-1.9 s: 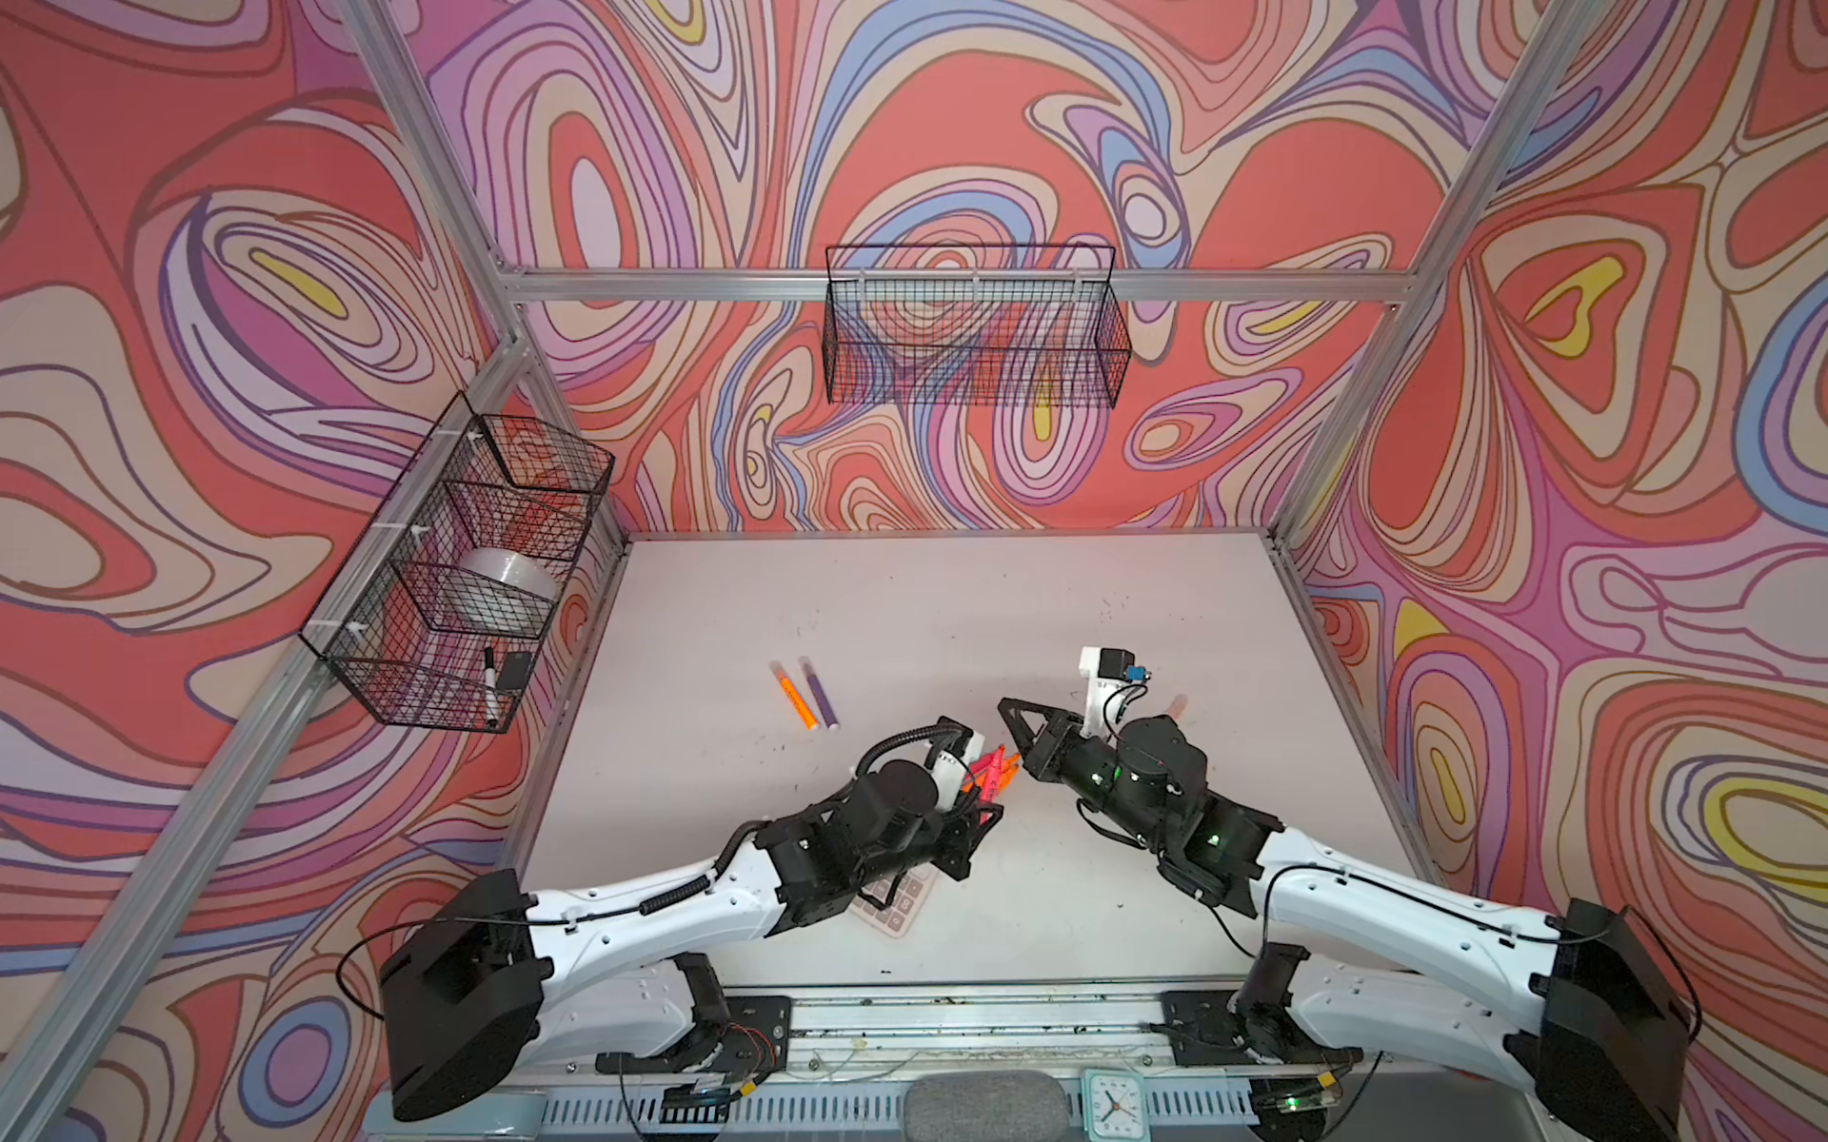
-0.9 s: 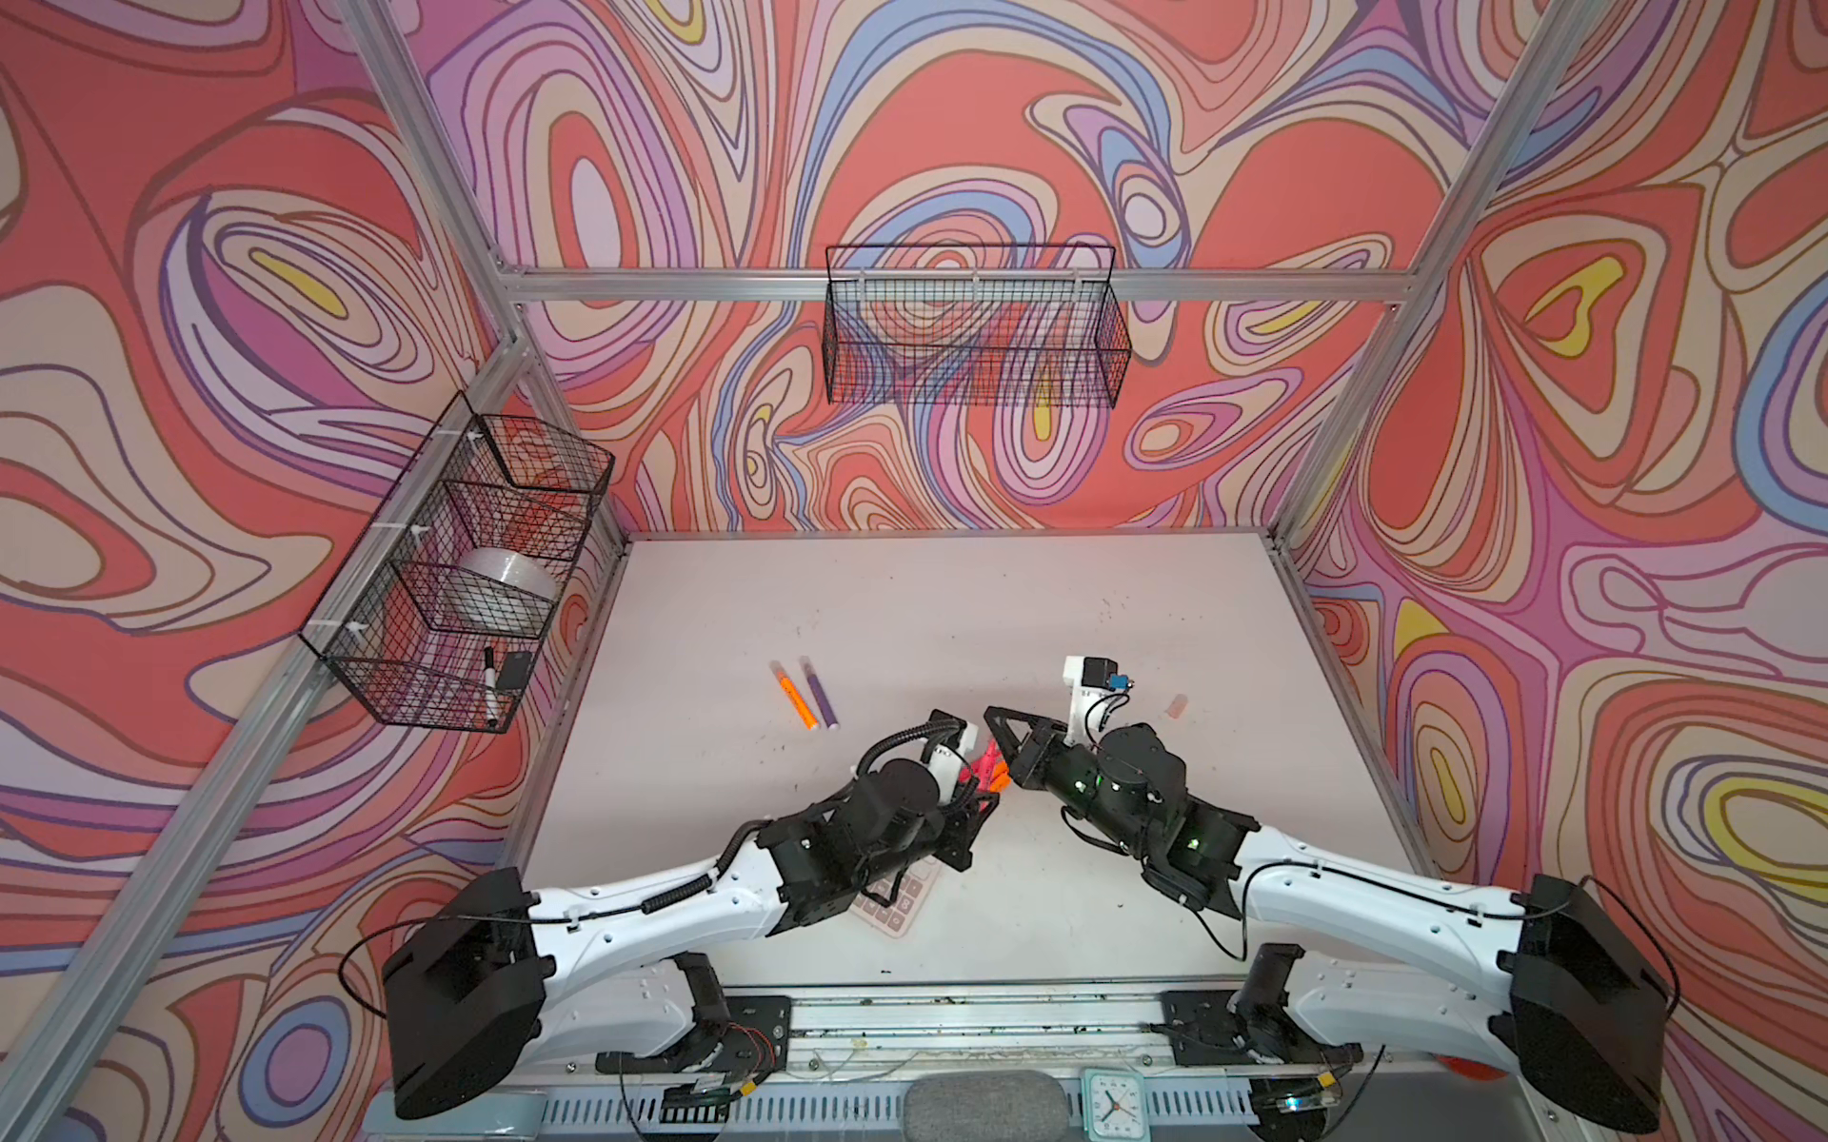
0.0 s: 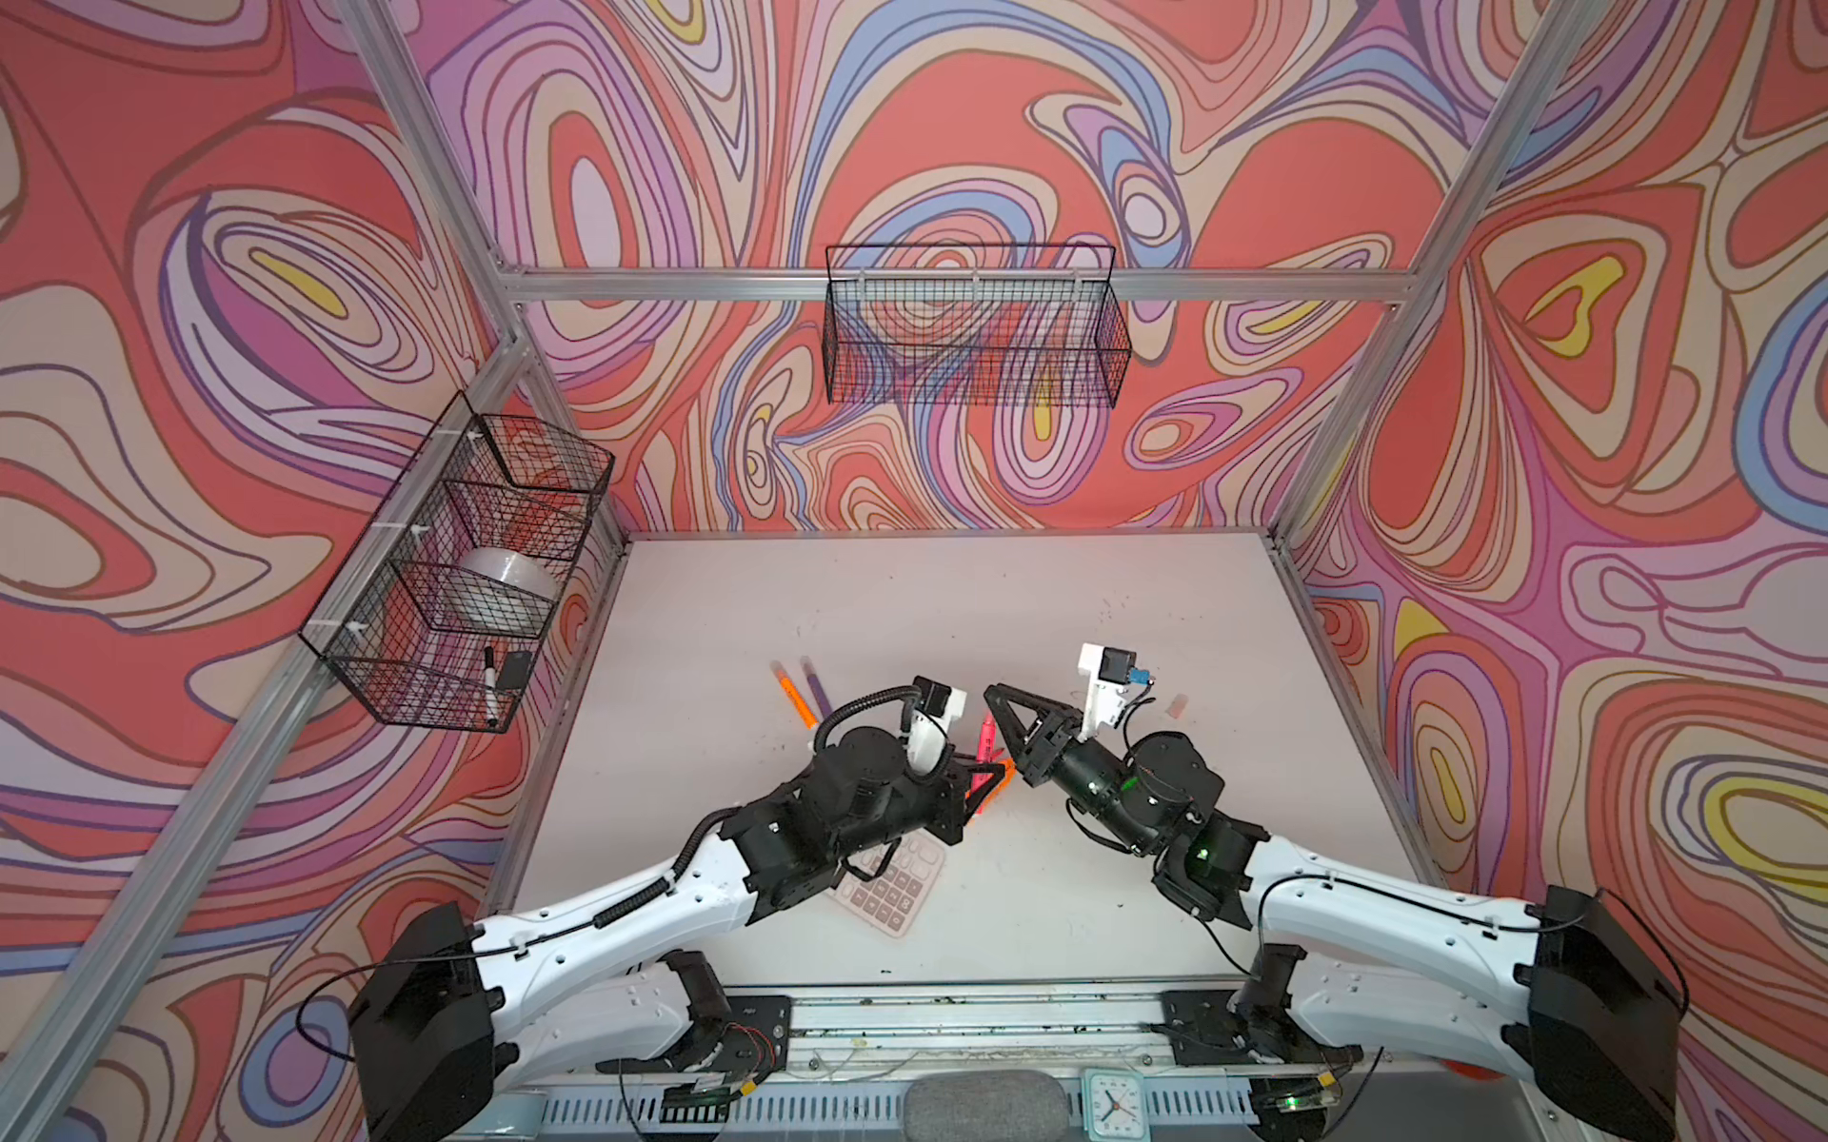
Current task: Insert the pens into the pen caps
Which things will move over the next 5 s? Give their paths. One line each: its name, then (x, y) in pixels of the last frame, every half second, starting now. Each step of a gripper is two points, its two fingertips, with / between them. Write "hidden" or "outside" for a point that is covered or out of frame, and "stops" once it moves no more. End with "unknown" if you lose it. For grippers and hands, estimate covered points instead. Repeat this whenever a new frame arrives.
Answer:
pink highlighter pen: (985, 748) (988, 737) (987, 743) (991, 769) (991, 771) (990, 768) (987, 759) (983, 743) (969, 741) (958, 758) (947, 775)
translucent pink pen cap: (994, 699) (994, 699) (999, 708) (1008, 737) hidden hidden hidden hidden hidden hidden hidden
robot's left gripper: (993, 765)/(1000, 769) (998, 750)/(1005, 755) (999, 759)/(1006, 765) (1003, 776)/(1010, 782) (1005, 778)/(1012, 784) (1005, 776)/(1012, 782) (999, 767)/(1006, 773) (995, 750)/(1000, 757) (977, 713)/(983, 721) (975, 690)/(982, 697) (958, 725)/(965, 733)
robot's right gripper: (987, 692)/(992, 691) (975, 722)/(992, 713) (1003, 725)/(1023, 714) (1011, 704)/(1033, 701) (991, 695)/(1006, 693) (989, 694)/(994, 693) (980, 690)/(984, 688) (971, 677)/(975, 673) (959, 656)/(963, 653) (957, 637)/(961, 633) (954, 674)/(958, 671)

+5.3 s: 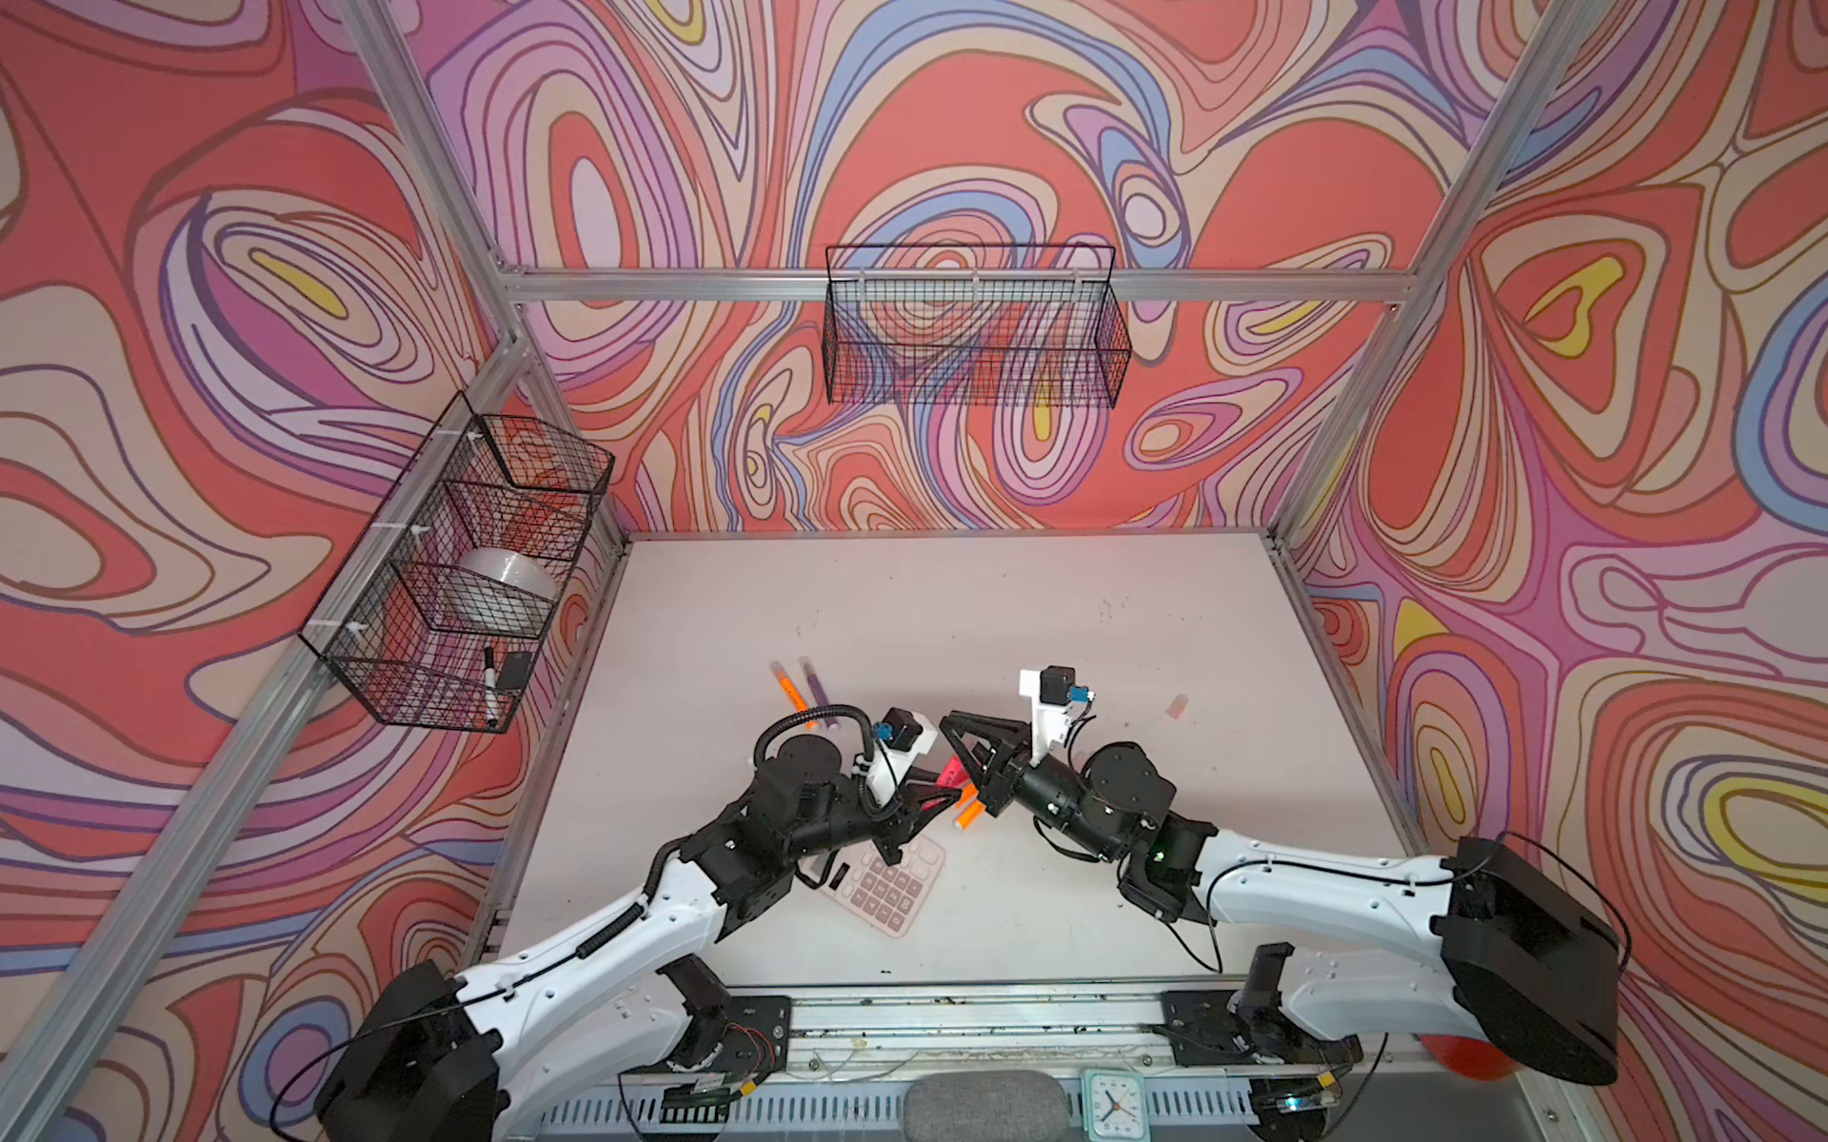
pink highlighter pen: (940, 785) (903, 690) hidden hidden hidden (845, 691) stops
translucent pink pen cap: hidden (888, 608) hidden hidden hidden hidden hidden (840, 660) stops
robot's left gripper: (948, 775)/(954, 782) (928, 708)/(935, 713) (879, 669)/(888, 670) (878, 661)/(886, 661) (843, 691)/(851, 690) (839, 694)/(847, 693) (833, 690)/(854, 688) (897, 713)/(920, 717) (935, 771)/(955, 781) (951, 786)/(970, 798) (963, 805)/(982, 818)
robot's right gripper: (942, 729)/(946, 726) (953, 760)/(972, 752) (1023, 723)/(1071, 724) (1106, 680)/(1156, 700) (1145, 698)/(1198, 719) stops

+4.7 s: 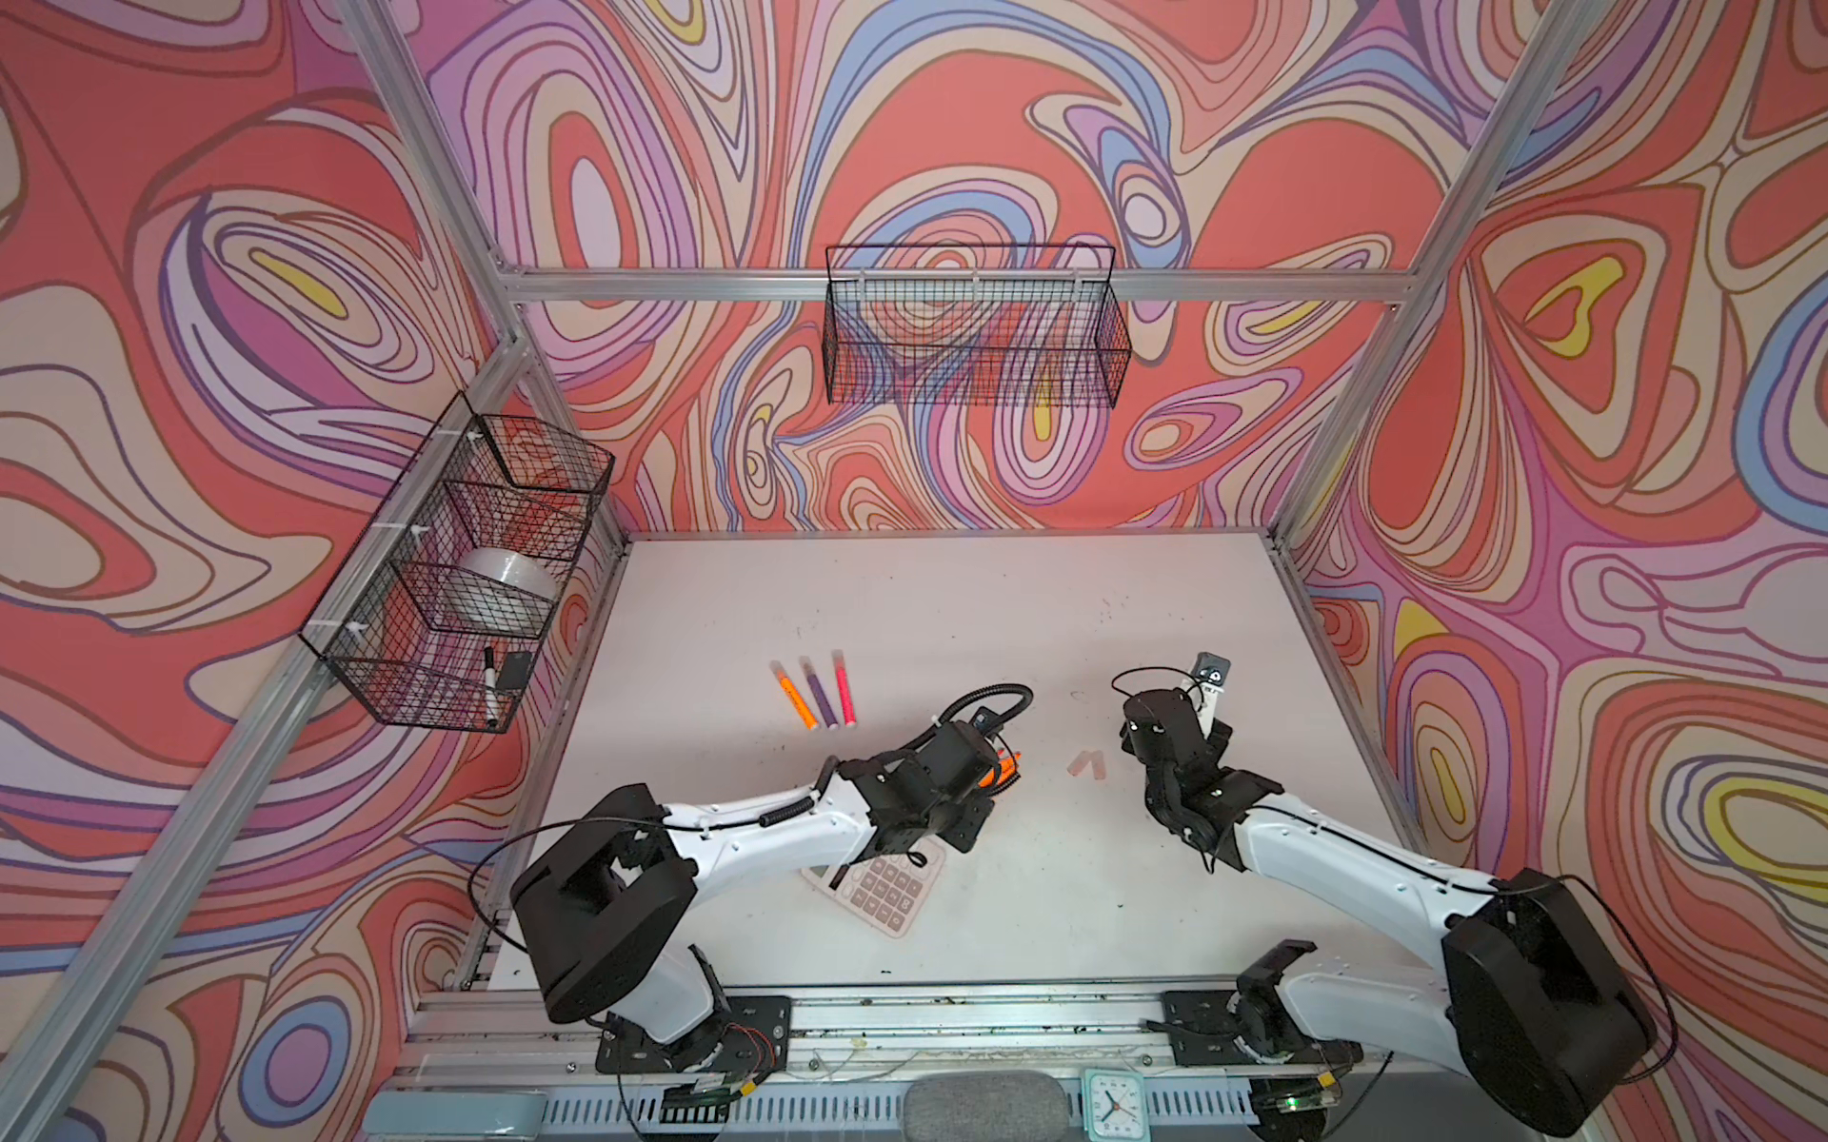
orange highlighter pen: (988, 791) (988, 791) hidden hidden hidden (1002, 777) (1019, 737) (1023, 731) (1014, 725) (1008, 725) (1000, 717)
robot's left gripper: (961, 791)/(981, 805) (967, 806)/(986, 819) (967, 803)/(985, 815) (970, 804)/(983, 813) (976, 805)/(984, 810) (983, 796)/(991, 800) (1002, 758)/(1010, 763) (1011, 758)/(1019, 763) (1004, 753)/(1015, 760) (999, 749)/(1012, 757) (996, 740)/(1004, 744)
robot's right gripper: (1149, 695)/(1197, 714) (1149, 695)/(1197, 714) (1146, 694)/(1194, 712) (1145, 695)/(1192, 713) (1145, 695)/(1192, 713) (1133, 688)/(1175, 706) (1045, 707)/(1070, 715) (1016, 720)/(1027, 723) (1003, 716)/(1007, 717) (991, 715)/(995, 716) (984, 707)/(1000, 713)

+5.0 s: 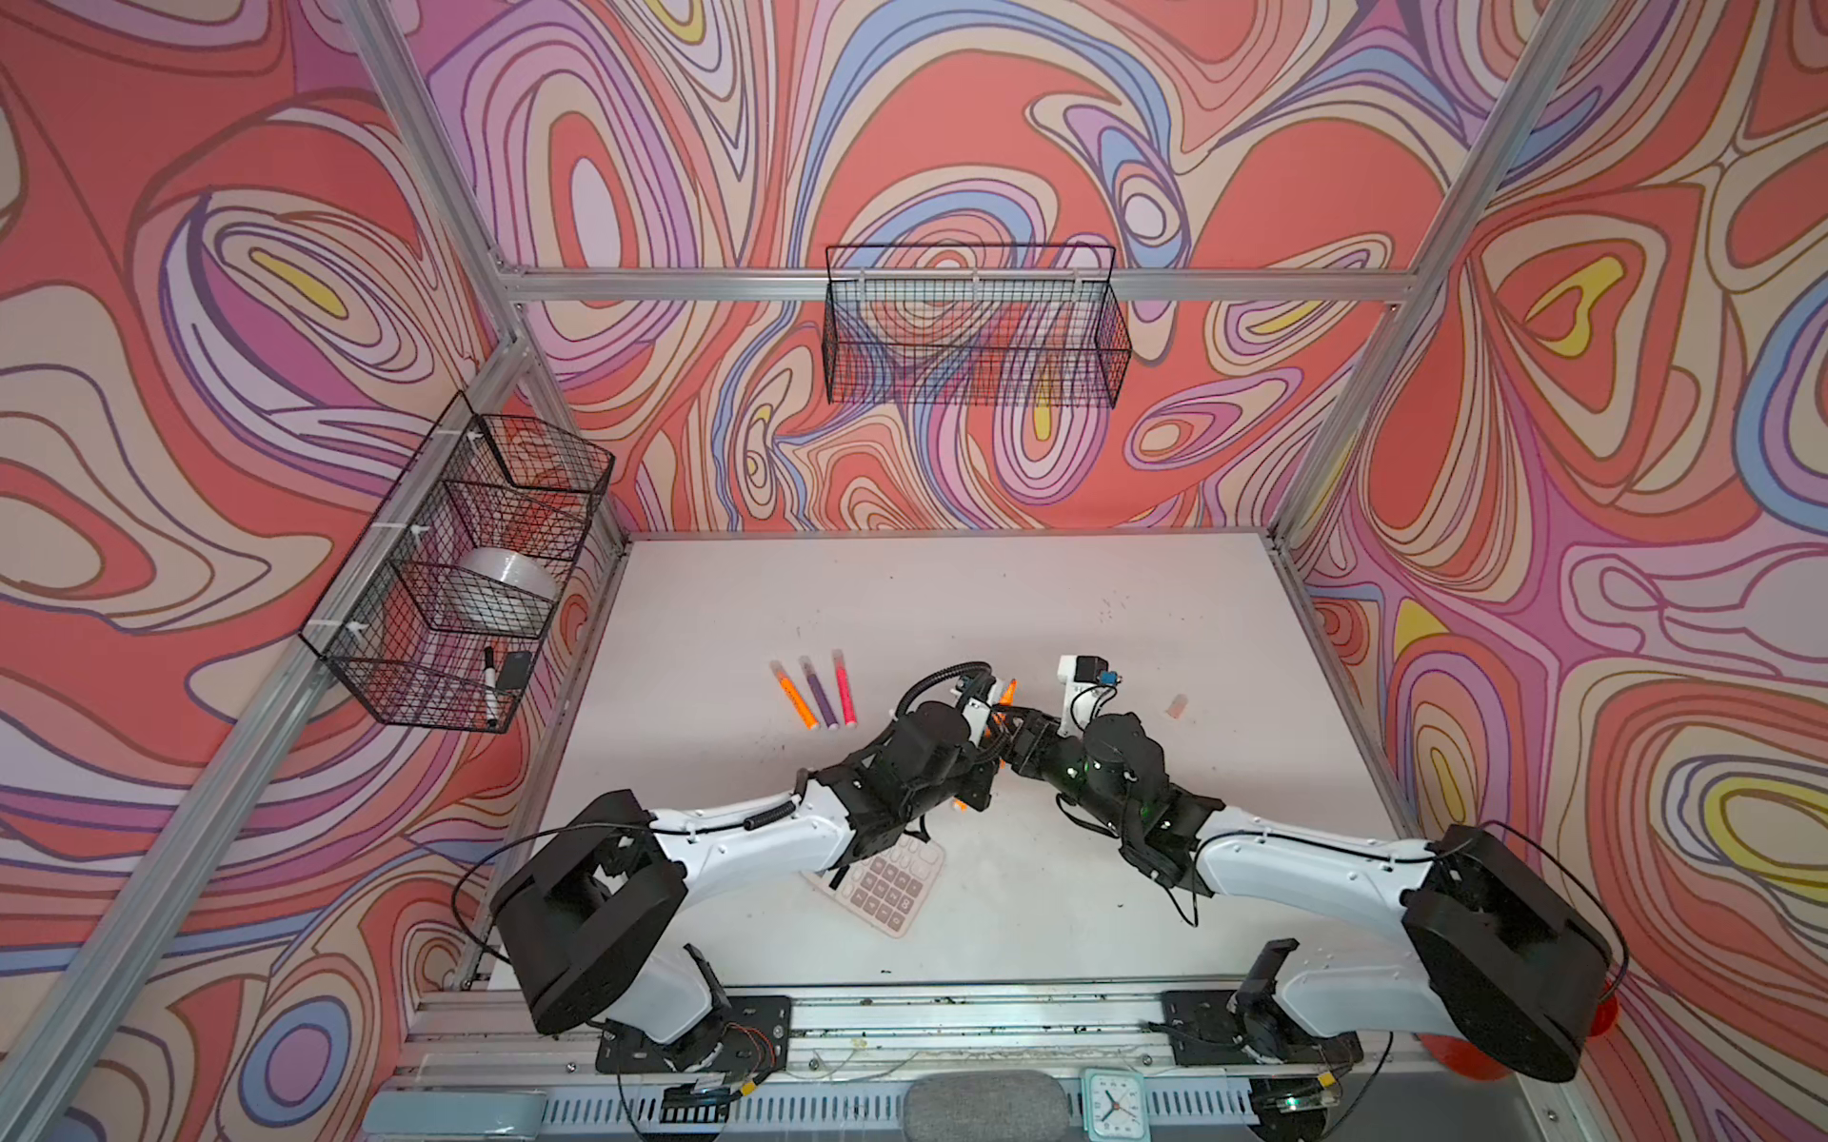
orange highlighter pen: (1000, 717) (989, 734) (981, 749) (987, 751) (992, 753) stops
robot's left gripper: (996, 740)/(1004, 744) (977, 744)/(985, 749) (979, 779)/(986, 784) (985, 784)/(992, 790) (989, 782)/(996, 788) (990, 783)/(997, 789) (990, 781)/(998, 787) (991, 777)/(998, 783) (997, 778)/(1004, 783) stops
robot's right gripper: (984, 707)/(1000, 713) (1049, 693)/(1078, 701) (1096, 752)/(1109, 753) (1089, 752)/(1102, 754) (1091, 757)/(1103, 759) (1090, 757)/(1101, 758) (1096, 760)/(1102, 760) (1124, 718)/(1130, 721) (1085, 688)/(1088, 691) (1029, 676)/(1032, 678) (1016, 674)/(1019, 675)

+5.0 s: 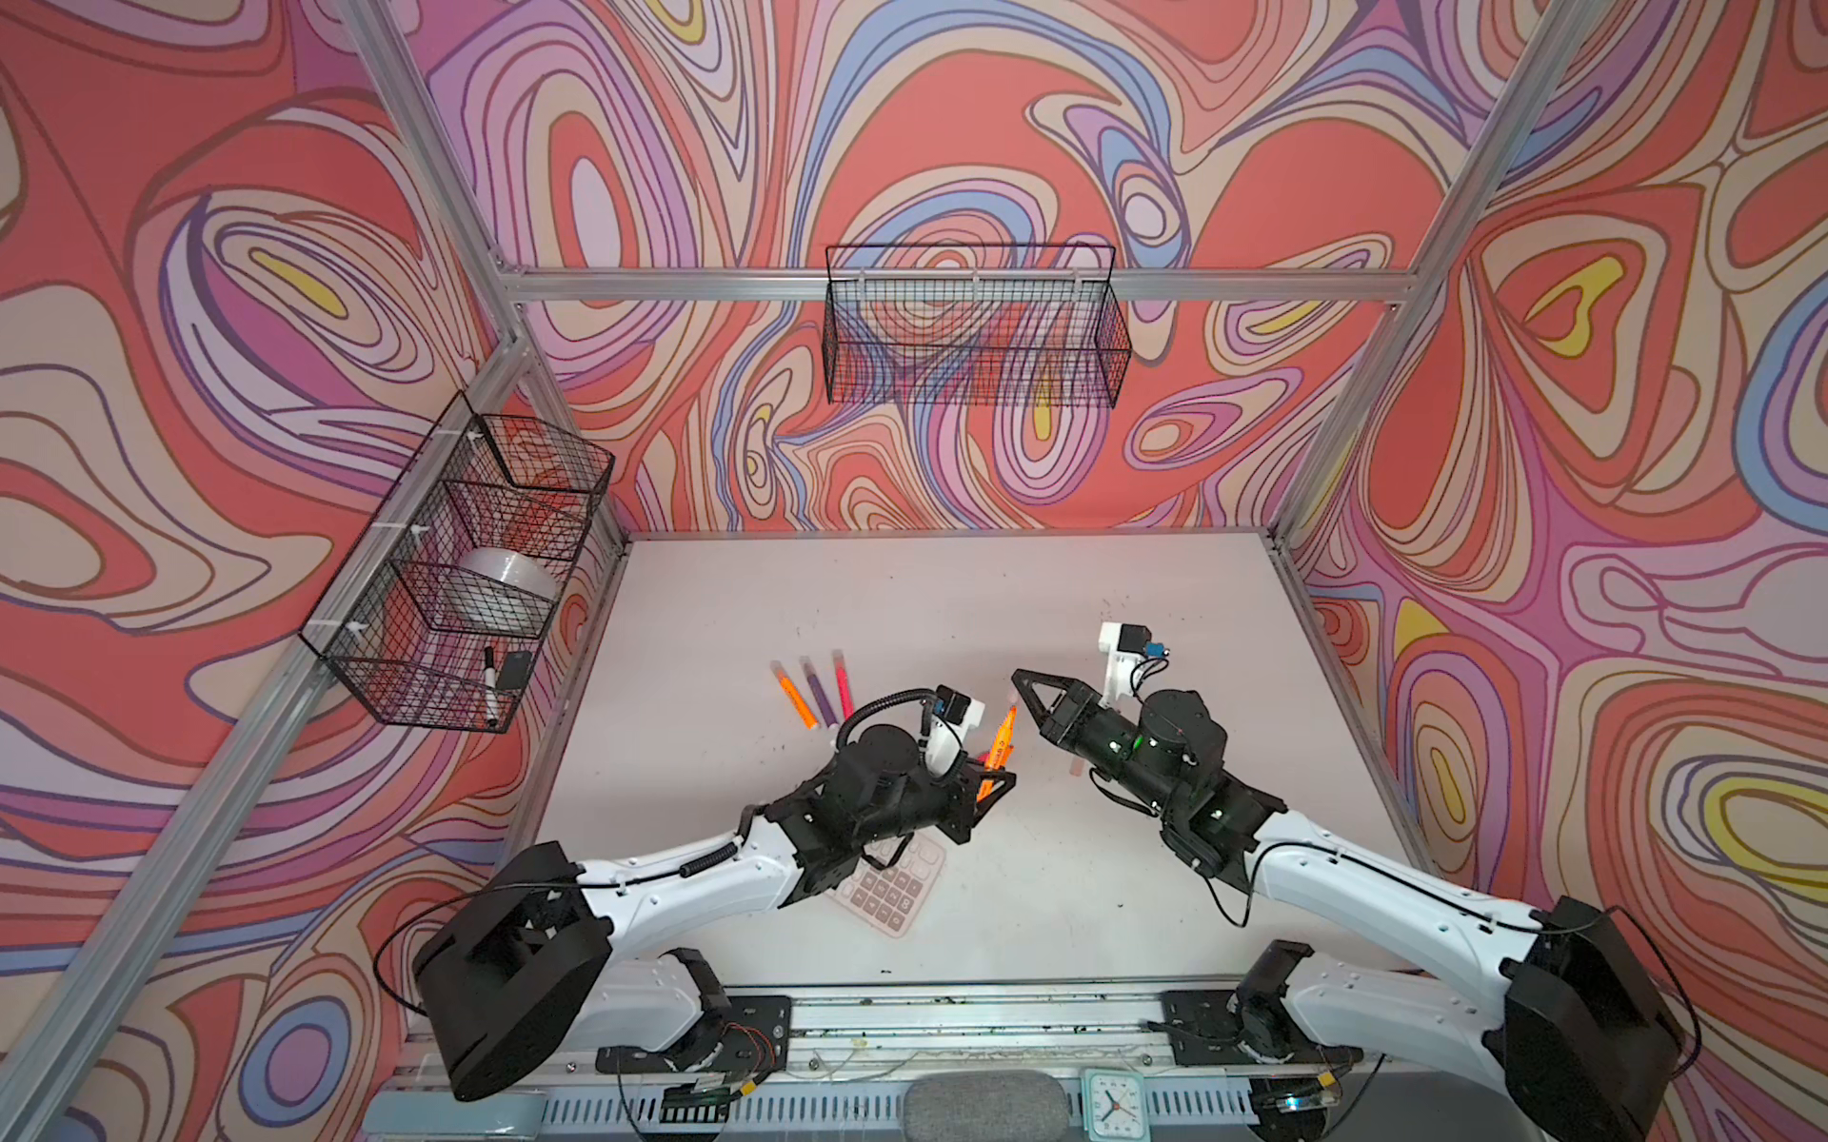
orange highlighter pen: (1000, 742) (1000, 739) (1000, 739) (998, 738) (993, 734) (982, 726) (969, 719) (961, 729) (957, 779) stops
translucent orange pen cap: (1017, 682) (1011, 682) (1020, 682) (1016, 682) (1010, 682) (999, 679) (986, 673) (980, 685) (980, 742) stops
robot's left gripper: (1006, 776)/(1013, 780) (1005, 774)/(1012, 779) (1005, 774)/(1012, 779) (1003, 772)/(1010, 776) (1001, 767)/(1008, 771) (993, 747)/(1001, 752) (982, 743)/(989, 748) (968, 747)/(975, 753) (963, 794)/(970, 801) stops
robot's right gripper: (1016, 674)/(1019, 675) (1011, 674)/(1014, 675) (1019, 674)/(1022, 675) (1016, 674)/(1019, 675) (1009, 678)/(1012, 679) (996, 671)/(999, 672) (982, 670)/(985, 668) (991, 695)/(1009, 683) (995, 686)/(1021, 681) (973, 694)/(996, 690) (967, 697)/(984, 693)

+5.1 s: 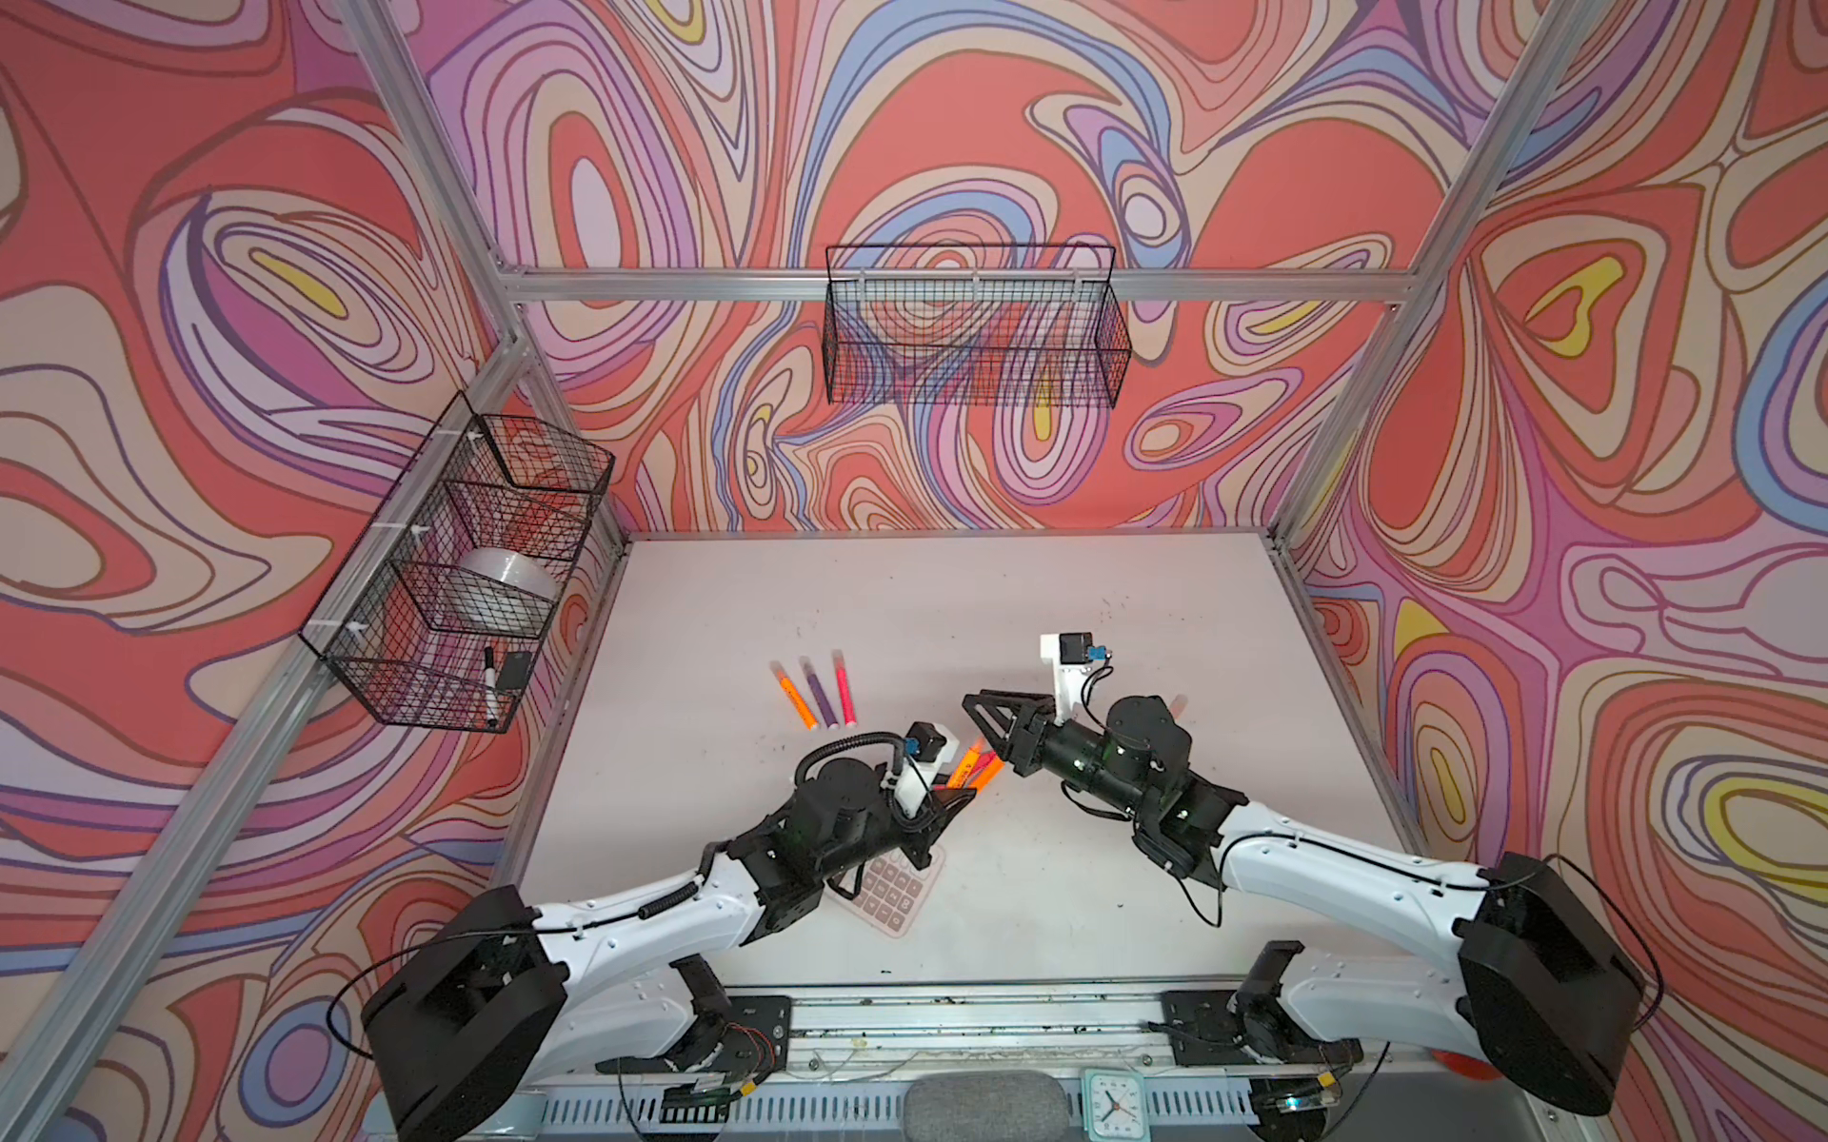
robot's left gripper: (967, 785)/(974, 792) (965, 781)/(972, 788) (963, 765)/(970, 771) (957, 754)/(964, 761) (950, 751)/(958, 758) (942, 743)/(949, 751) (939, 742)/(946, 750) (930, 731)/(938, 738) (902, 731)/(911, 735) (911, 706)/(920, 708) (866, 714)/(874, 714)
robot's right gripper: (965, 699)/(977, 696) (958, 712)/(963, 711) (956, 699)/(960, 698) (953, 693)/(957, 692) (950, 697)/(954, 696) (942, 698)/(946, 697) (941, 699)/(945, 699) (934, 744)/(954, 740) (987, 706)/(1029, 709) (1125, 680)/(1178, 704) (1162, 701)/(1215, 728)

